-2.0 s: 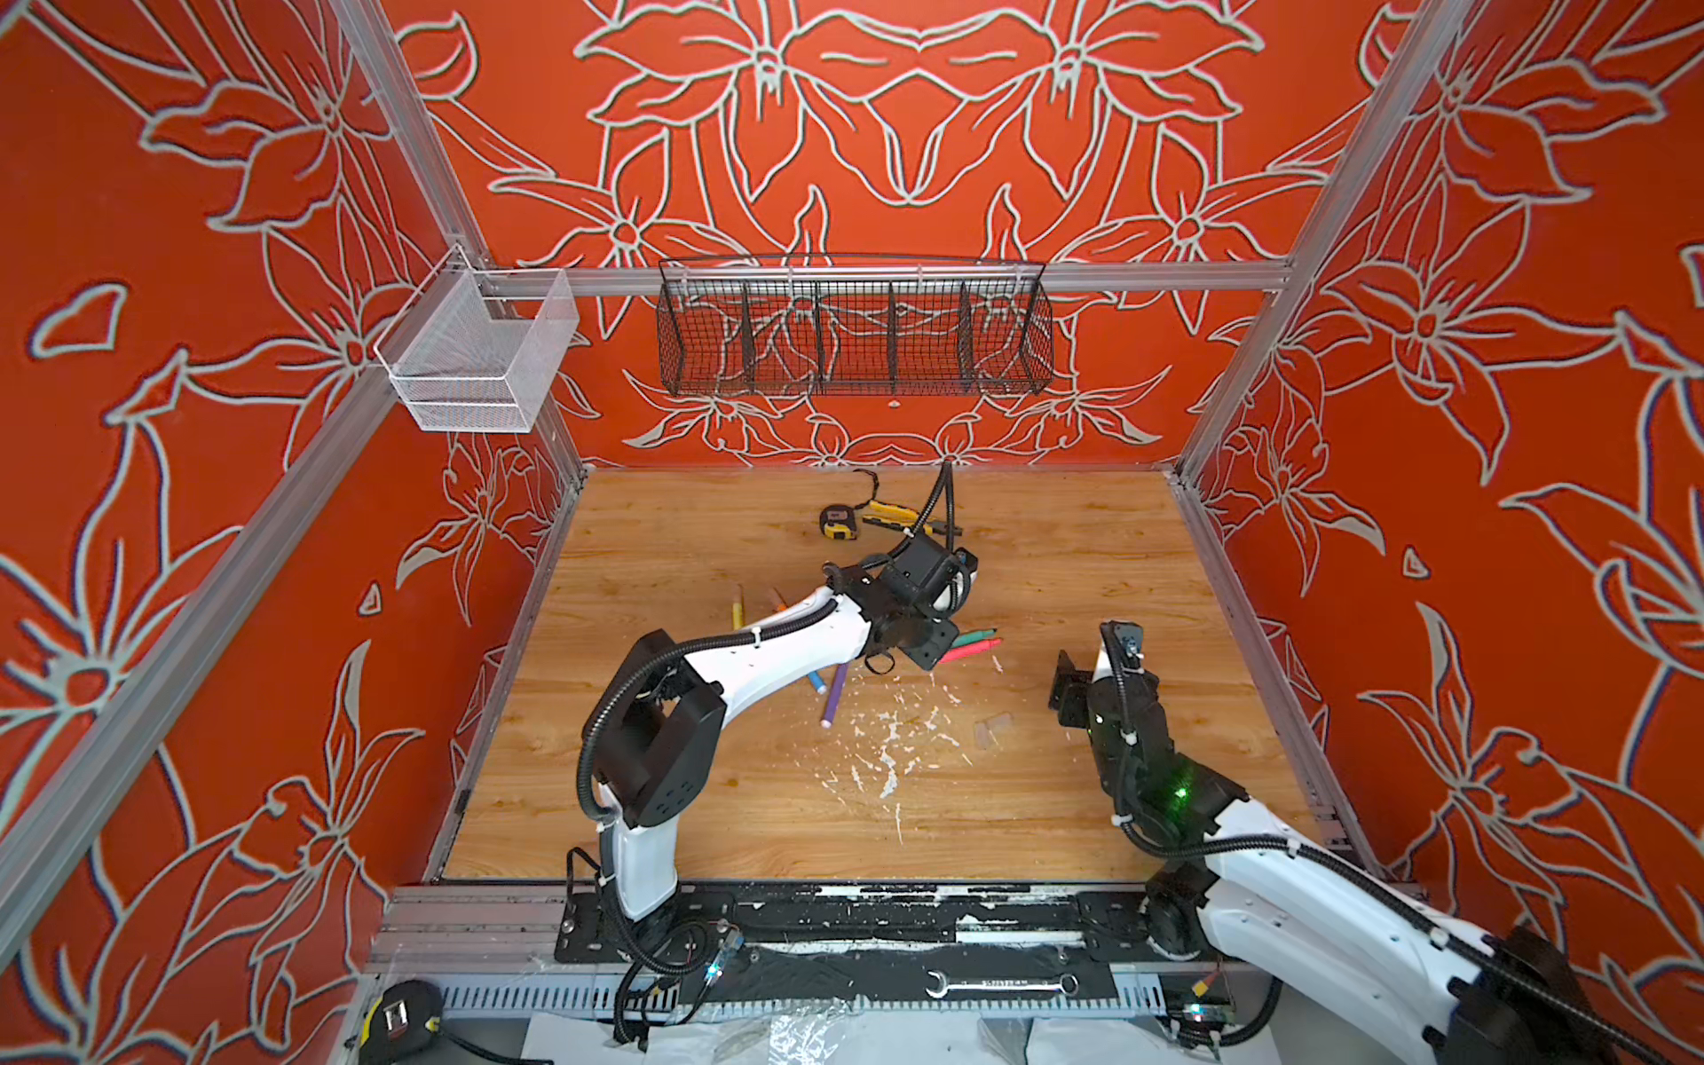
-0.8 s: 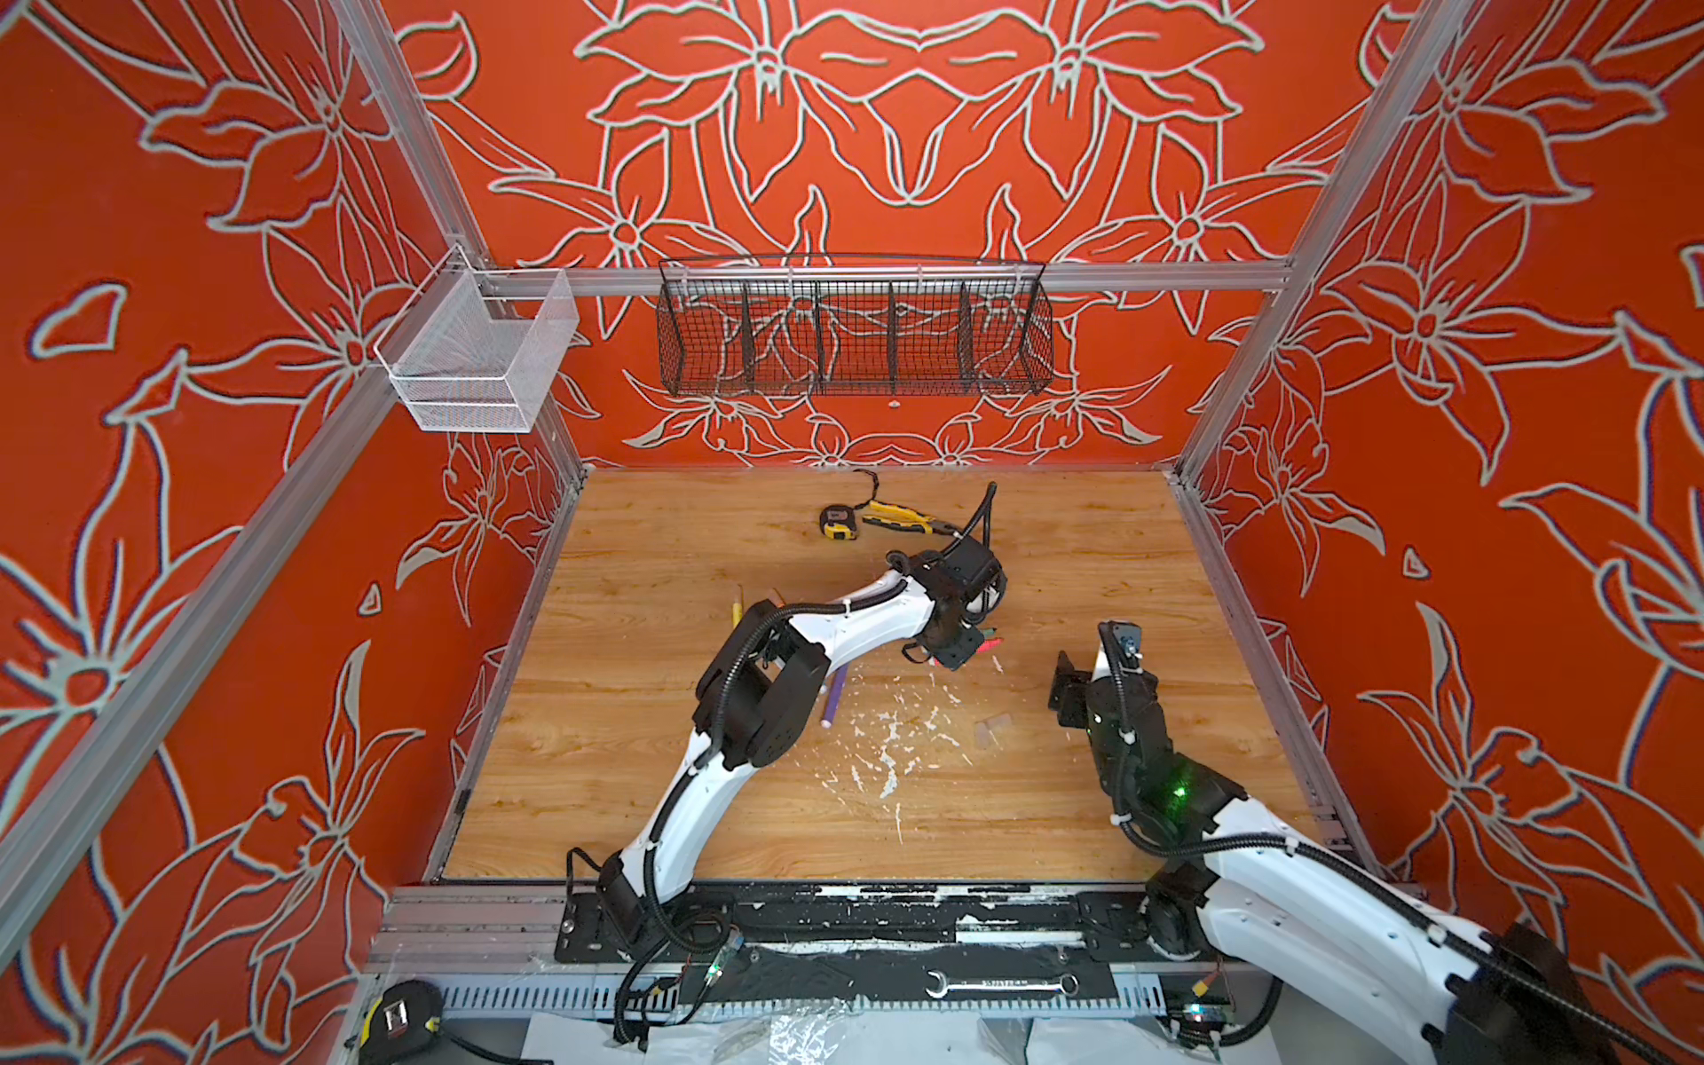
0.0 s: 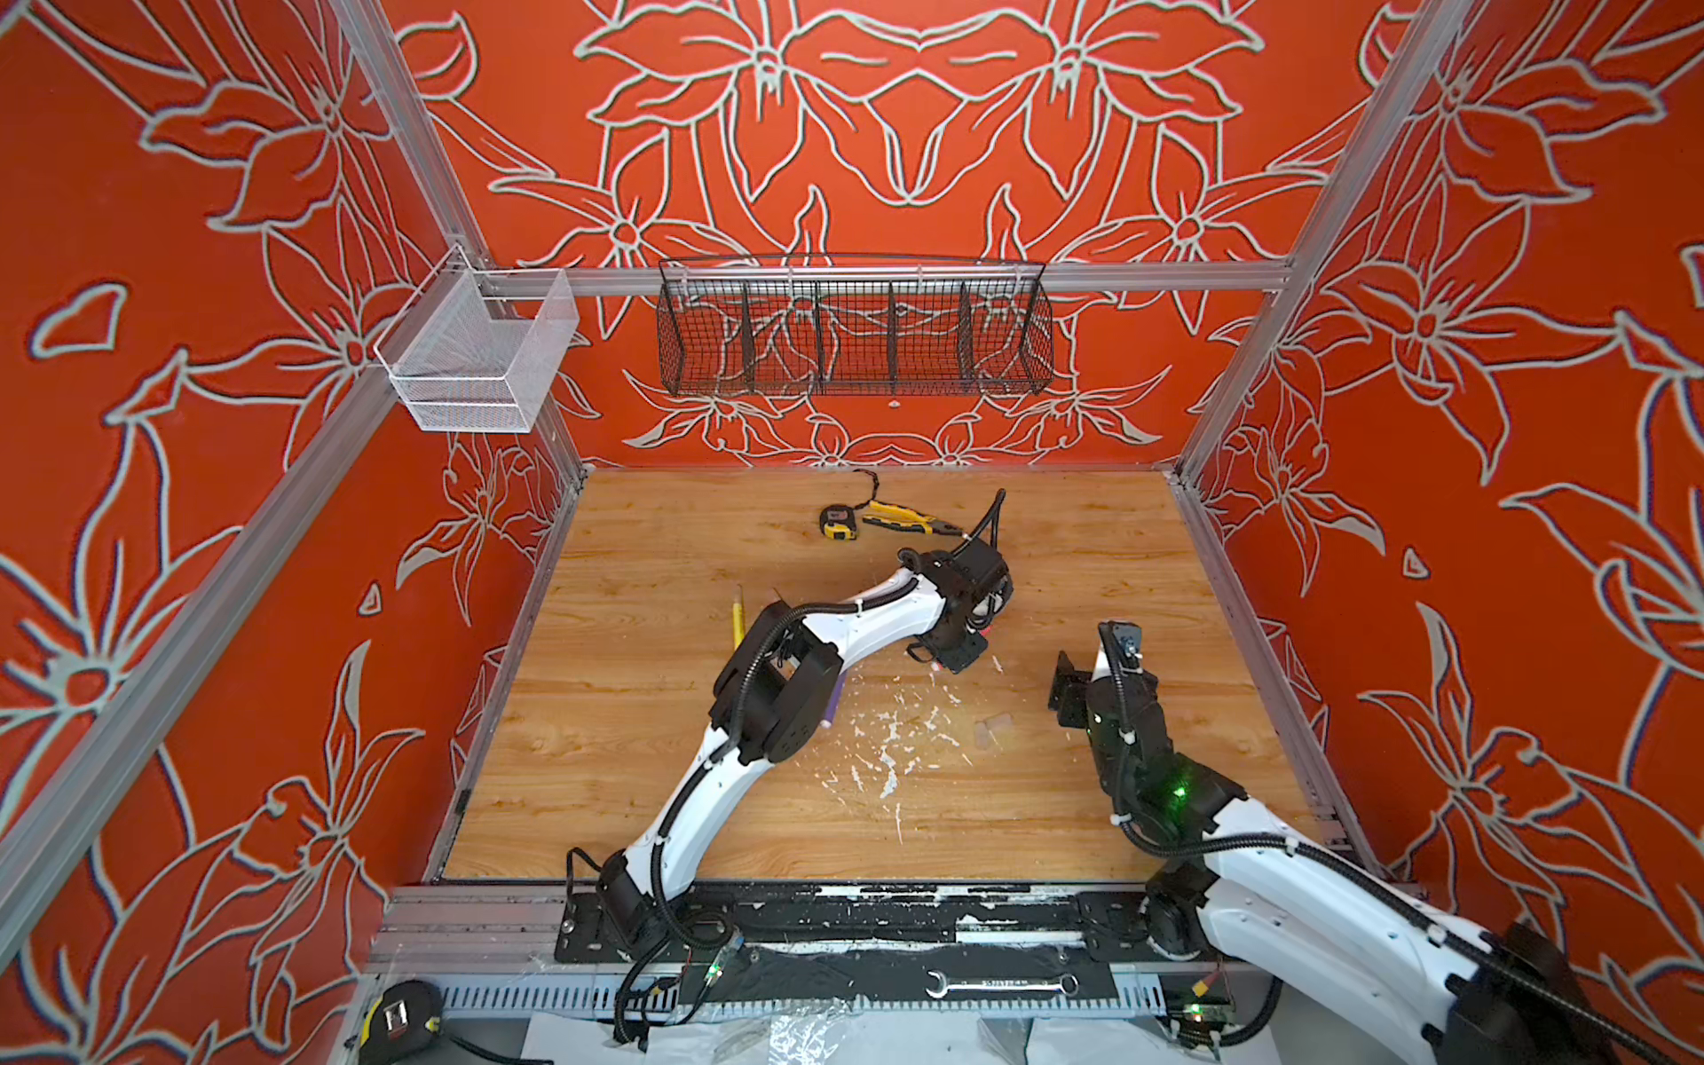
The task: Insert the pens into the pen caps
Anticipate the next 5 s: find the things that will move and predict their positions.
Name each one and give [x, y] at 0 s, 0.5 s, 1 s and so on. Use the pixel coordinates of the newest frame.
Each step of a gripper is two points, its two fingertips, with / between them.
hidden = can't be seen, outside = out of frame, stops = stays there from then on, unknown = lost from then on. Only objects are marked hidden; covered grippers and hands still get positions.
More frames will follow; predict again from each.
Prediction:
pink pen: hidden hidden [969, 564] [951, 554] [934, 546] [929, 548] [948, 566] [957, 574] [954, 587] [949, 601] [944, 604]
left gripper: [969, 642]/[975, 658] [965, 613]/[972, 627] [953, 575]/[964, 586] [936, 567]/[948, 576] [920, 559]/[934, 567] [915, 560]/[928, 568] [930, 583]/[941, 595] [939, 593]/[952, 606] [942, 601]/[956, 615] stops
right gripper: [1060, 652]/[1089, 658] [1056, 609]/[1092, 616] [1049, 538]/[1097, 546] [982, 549]/[1023, 542] [921, 558]/[955, 537] [911, 556]/[942, 536] [931, 559]/[968, 544] [939, 557]/[978, 552] [943, 562]/[976, 557] [947, 568]/[970, 561] [948, 576]/[967, 564]

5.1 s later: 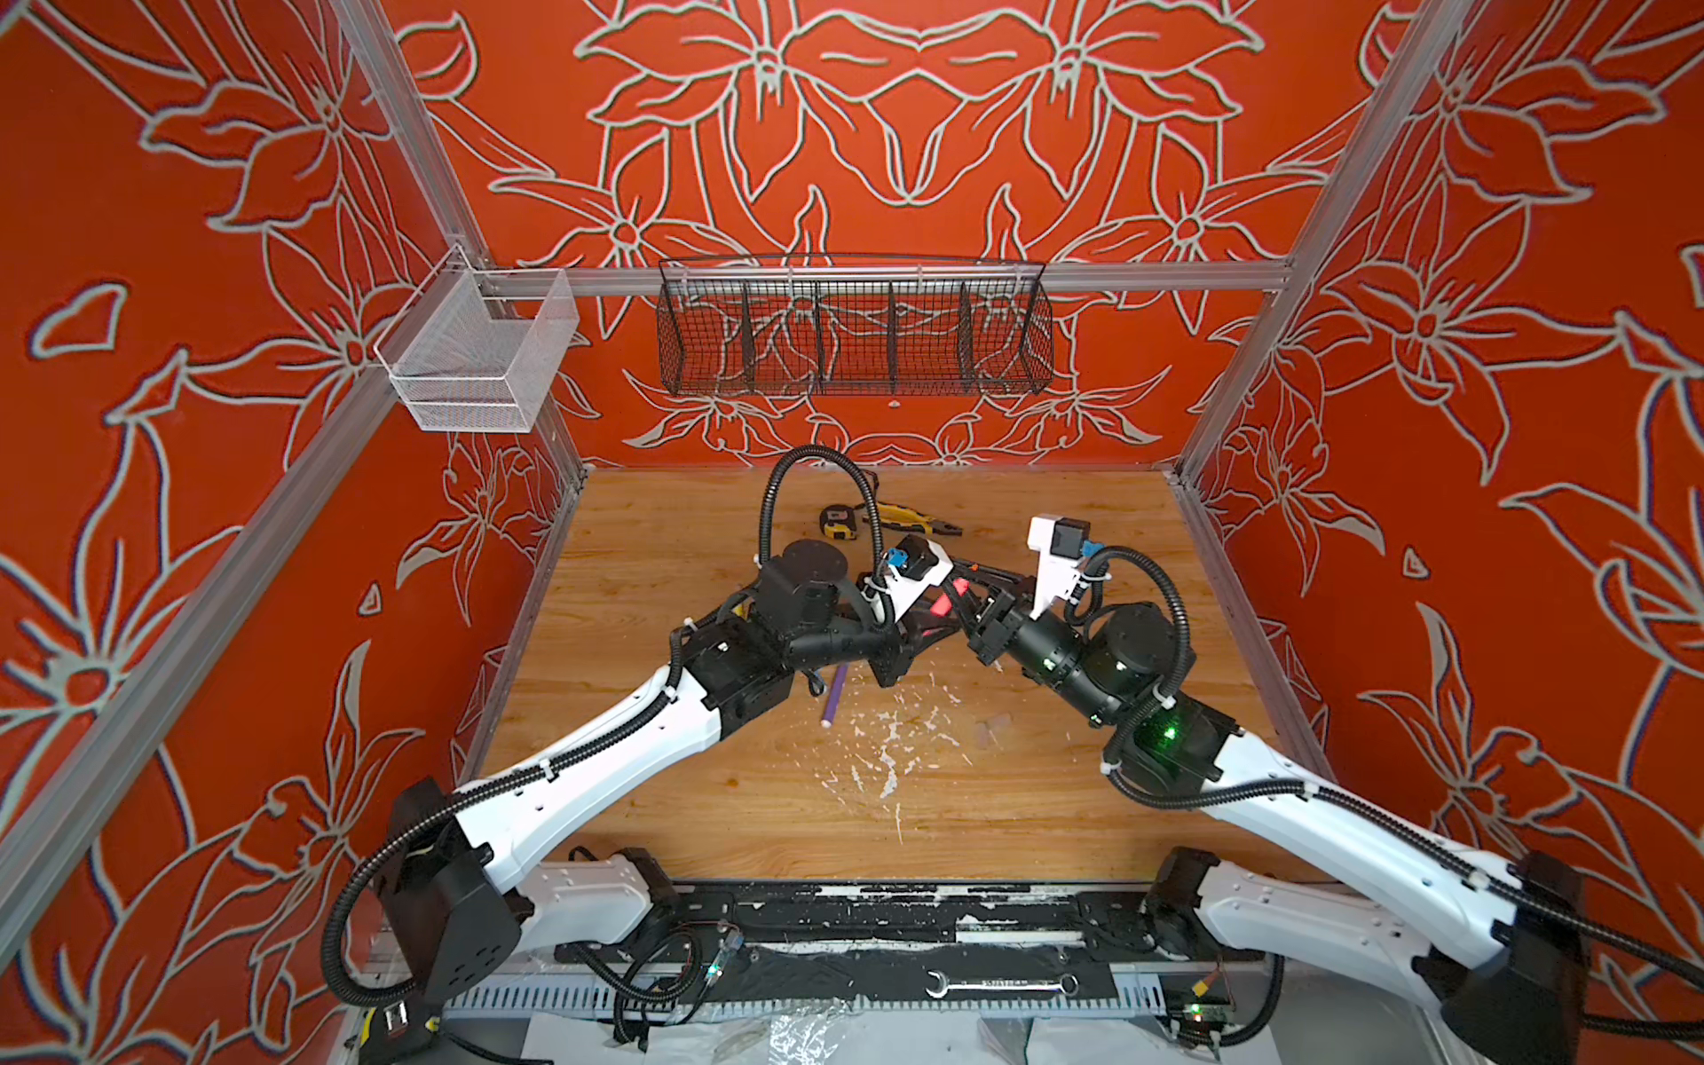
pink pen: [942, 604] [929, 570] [889, 546] [888, 544] [887, 543] [887, 543] [887, 543] [885, 545] [882, 549] stops
left gripper: [942, 610]/[961, 623] [926, 583]/[945, 594] [887, 562]/[908, 567] [885, 562]/[907, 566] [884, 562]/[905, 564] [883, 562]/[904, 564] [882, 562]/[903, 564] [881, 563]/[902, 566] [880, 565]/[901, 567] stops
right gripper: [948, 578]/[967, 564] [975, 588]/[1004, 578] [1020, 682]/[1052, 679] [1000, 710]/[1026, 706] [980, 738]/[1001, 732] [975, 735]/[994, 733] [971, 733]/[988, 734] [972, 714]/[987, 715] [978, 684]/[991, 682] [984, 653]/[995, 648] [993, 604]/[1006, 598]

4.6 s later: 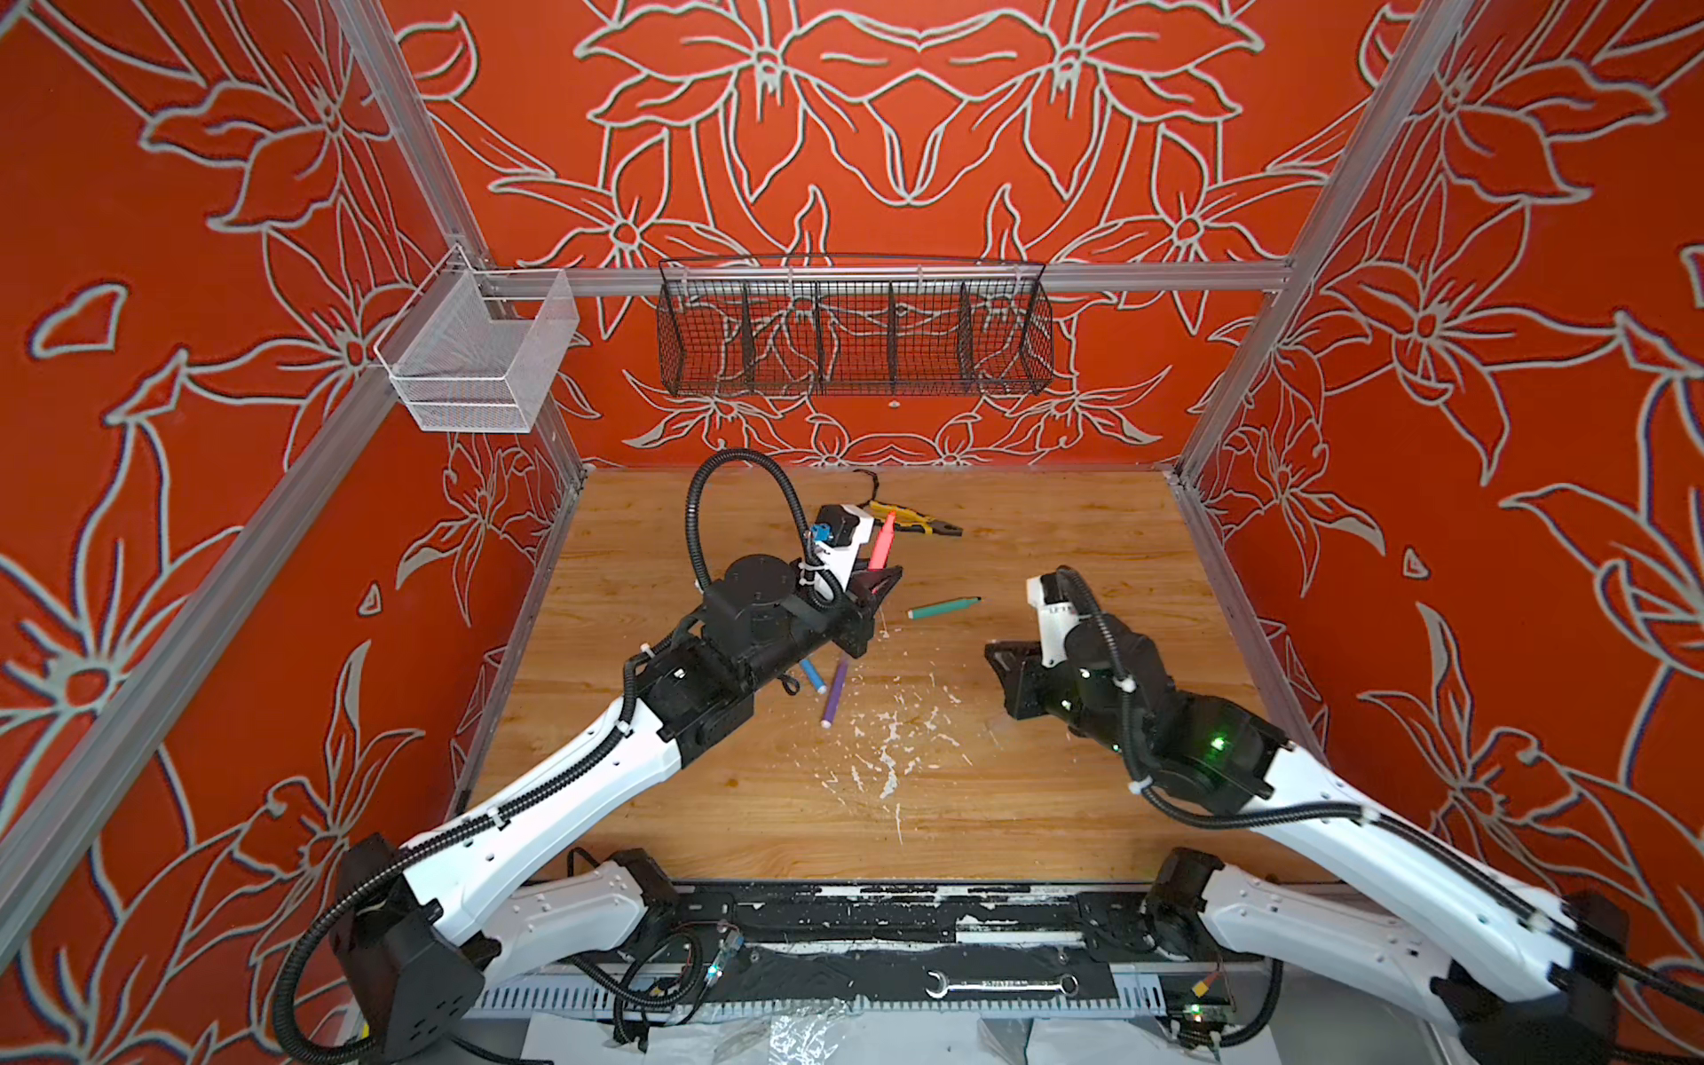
pink pen: [879, 554] [887, 561] [900, 571] [916, 587] [919, 594] [921, 596] [922, 598] [922, 599] [910, 599] [903, 604] [917, 611]
clear pen cap: hidden hidden [1008, 540] [968, 535] [964, 535] [963, 534] [962, 533] [957, 534] [938, 544] [926, 556] [941, 570]
left gripper: [879, 567]/[900, 570] [887, 576]/[910, 580] [901, 588]/[925, 594] [919, 605]/[943, 613] [922, 610]/[946, 618] [923, 612]/[947, 621] [925, 614]/[949, 624] [925, 615]/[949, 625] [917, 613]/[939, 620] [913, 615]/[934, 623] [923, 626]/[942, 634]
right gripper: [985, 647]/[996, 642] [995, 594]/[1009, 587] [995, 550]/[1011, 542] [955, 548]/[971, 540] [953, 546]/[969, 538] [951, 545]/[967, 537] [949, 544]/[965, 536] [944, 545]/[960, 537] [927, 553]/[943, 545] [916, 564]/[934, 556] [952, 582]/[970, 566]

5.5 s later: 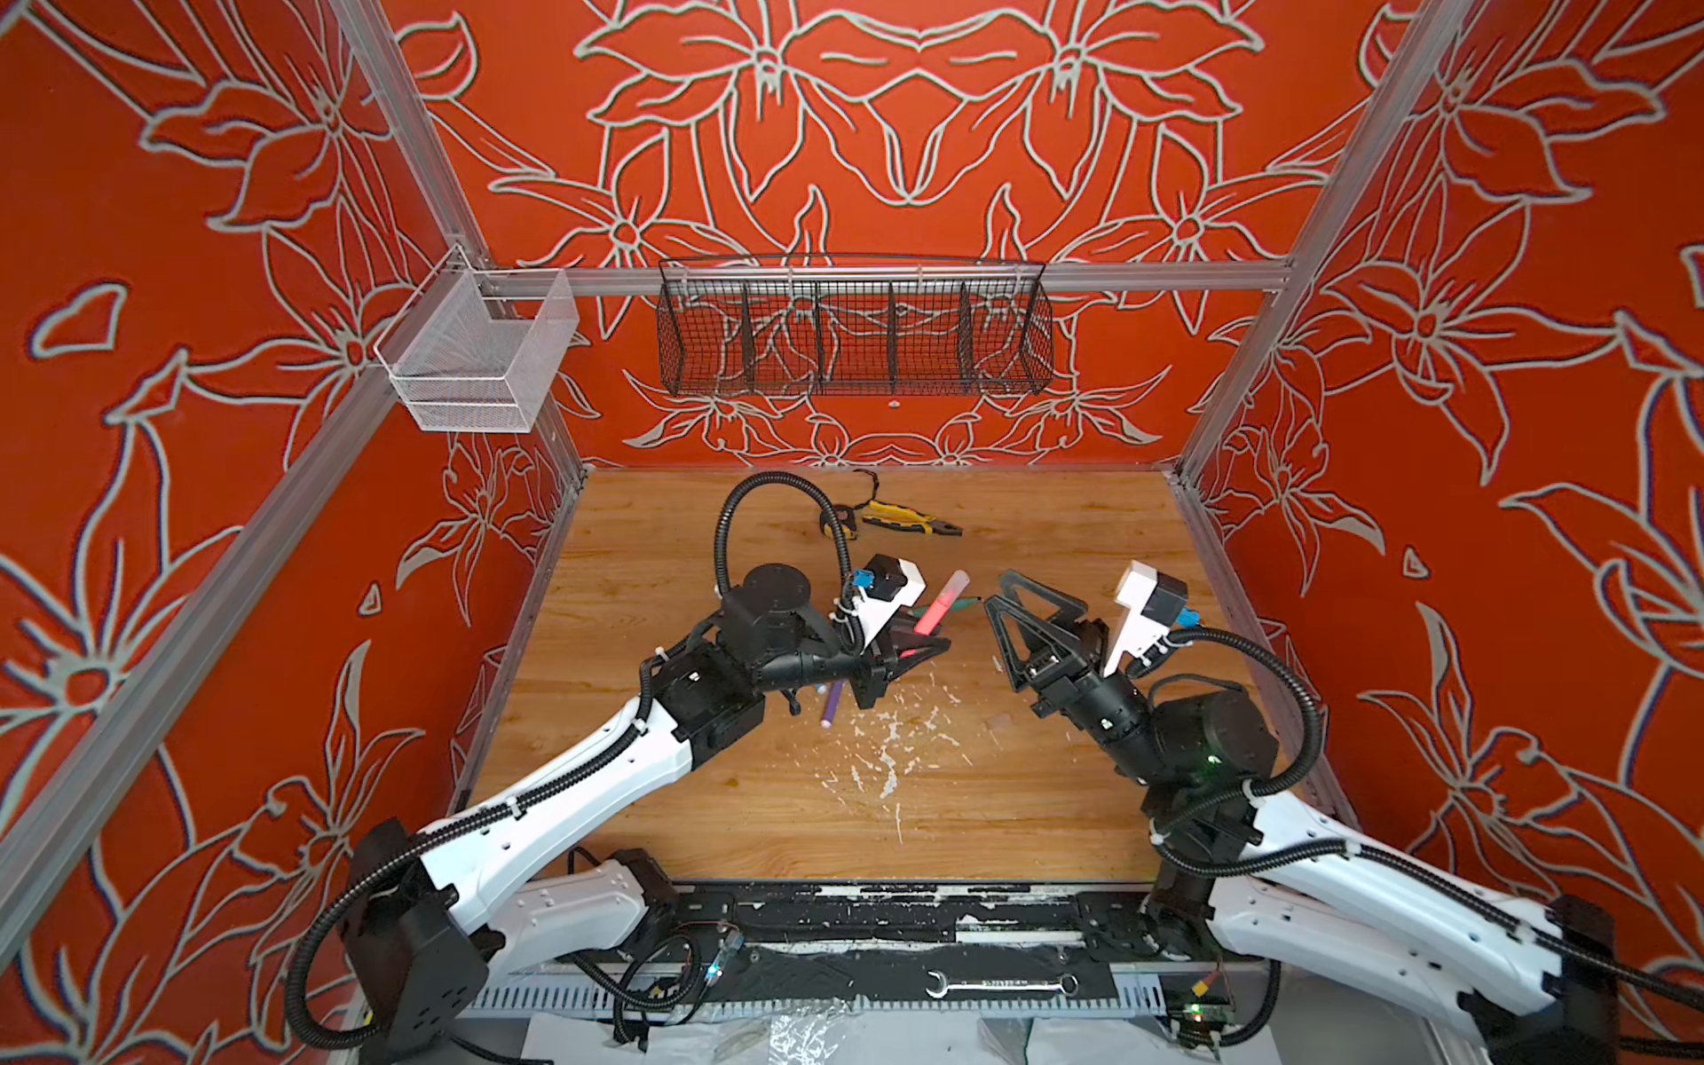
pink pen: [932, 618] [938, 635] [941, 640] [948, 641] [963, 640] [974, 639] [958, 644] [887, 557] [825, 620] hidden hidden
clear pen cap: [956, 583] [961, 604] [964, 611] [970, 615] [990, 615] [1003, 617] [984, 619] [899, 523] [828, 596] hidden hidden
left gripper: [932, 636]/[950, 644] [939, 650]/[958, 658] [944, 653]/[962, 661] [951, 657]/[969, 665] [964, 656]/[983, 664] [974, 655]/[992, 663] [959, 658]/[978, 666] [886, 573]/[906, 578] [814, 645]/[830, 648] [798, 670]/[814, 671] [795, 678]/[813, 673]
right gripper: [988, 599]/[1006, 575] [967, 595]/[984, 579] [954, 592]/[967, 581] [961, 593]/[974, 582] [986, 592]/[998, 580] [1003, 593]/[1014, 581] [981, 600]/[993, 591] [925, 691]/[952, 668] [1014, 650]/[1070, 662] [1075, 650]/[1107, 661] [1061, 653]/[1093, 662]

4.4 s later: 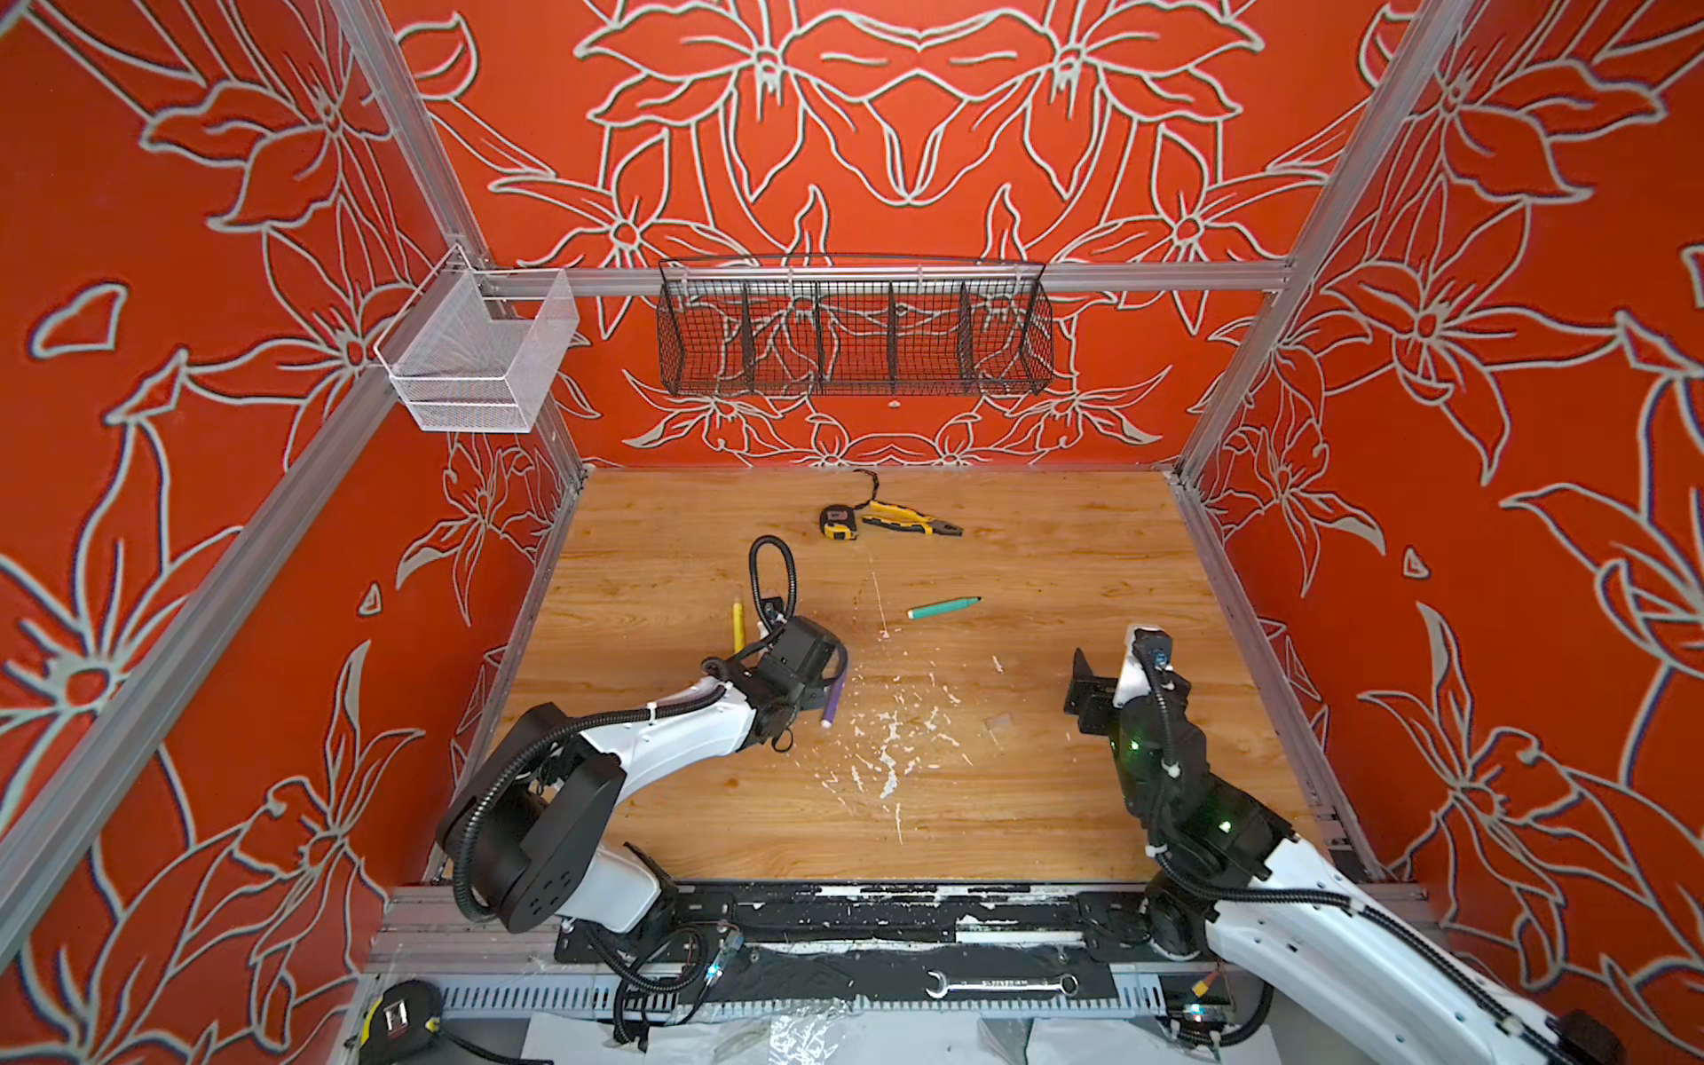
green pen: [942, 607] [942, 607] [942, 607] [942, 607] [942, 607] [942, 607] [942, 607] [942, 607] [937, 607] [929, 607] [926, 572]
left gripper: [799, 668]/[815, 671] [796, 676]/[813, 673] [793, 651]/[817, 646] [807, 554]/[839, 551] [868, 545]/[891, 553] [930, 564]/[943, 586] [937, 589]/[948, 613] [940, 597]/[948, 617] [934, 600]/[942, 617] [926, 602]/[934, 615] [913, 583]/[929, 591]

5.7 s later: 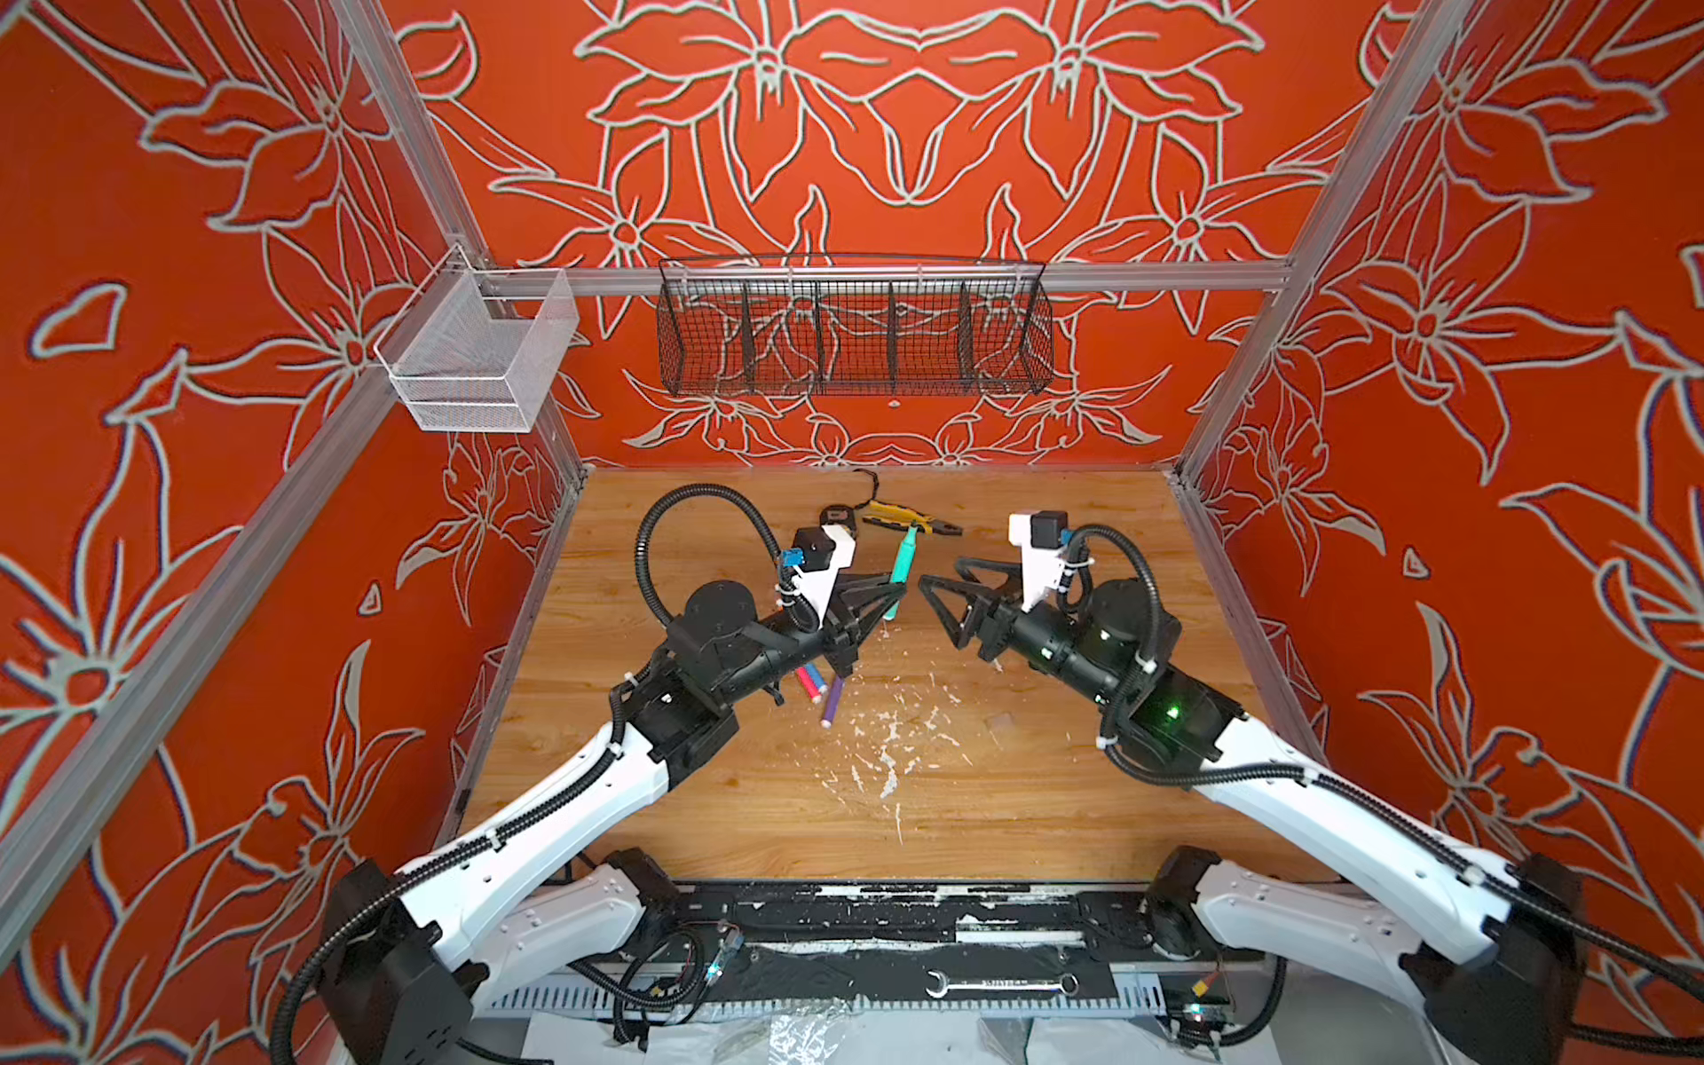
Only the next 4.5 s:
green pen: [900, 572] [910, 586] [926, 610] [914, 613] [908, 616] [905, 608] [900, 586] [894, 566] stops
left gripper: [887, 580]/[905, 588] [897, 594]/[913, 605] [913, 612]/[929, 626] [913, 618]/[929, 633] [909, 619]/[925, 635] [904, 611]/[921, 624] [899, 595]/[918, 601] [891, 577]/[912, 580] stops
right gripper: [921, 580]/[961, 562] [901, 593]/[936, 572] [908, 588]/[929, 572] [896, 590]/[915, 578] [886, 596]/[903, 584] [904, 618]/[925, 602] [948, 680]/[976, 664] [986, 755]/[1015, 744] [974, 745]/[1003, 735] [972, 724]/[1001, 719]

